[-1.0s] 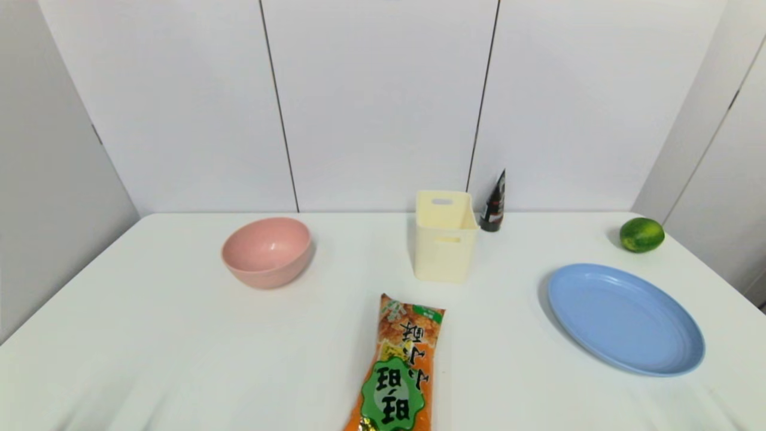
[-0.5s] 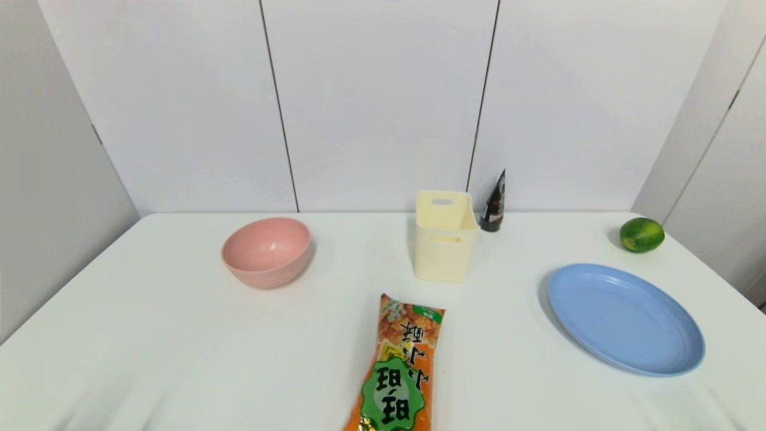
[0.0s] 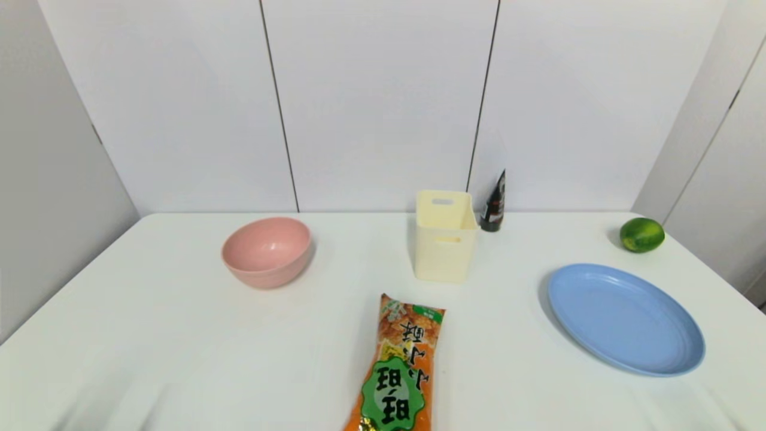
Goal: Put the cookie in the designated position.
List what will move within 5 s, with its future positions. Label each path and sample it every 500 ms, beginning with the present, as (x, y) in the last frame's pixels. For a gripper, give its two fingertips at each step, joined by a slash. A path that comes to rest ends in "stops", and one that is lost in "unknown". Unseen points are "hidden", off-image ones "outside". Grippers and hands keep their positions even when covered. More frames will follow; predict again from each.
orange and green snack bag: (396, 378) (396, 378) (396, 378) (396, 378) (396, 378) (391, 378) (395, 378) (395, 376) (405, 330) (373, 226) (272, 115)
robot's left gripper: outside (19, 308)/(100, 337) (234, 246)/(279, 302) (316, 286)/(360, 339) (354, 304)/(414, 340) (361, 345)/(420, 388) (390, 364)/(430, 395) (406, 369)/(427, 386) (413, 318)/(431, 326) (382, 218)/(400, 222) (275, 115)/(291, 119)

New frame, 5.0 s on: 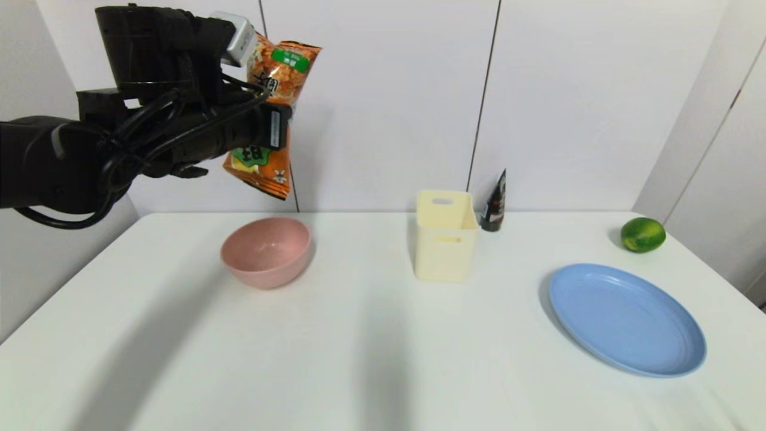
orange and green snack bag: (272, 115) (275, 131) (282, 169) (311, 211) stops
robot's left gripper: (275, 115)/(291, 119) (282, 123)/(291, 131) (284, 161)/(289, 170) (283, 178)/(295, 198) (265, 188)/(282, 215) (211, 225)/(238, 251) (153, 280)/(199, 305) (32, 310)/(105, 345) outside/(62, 401) outside outside

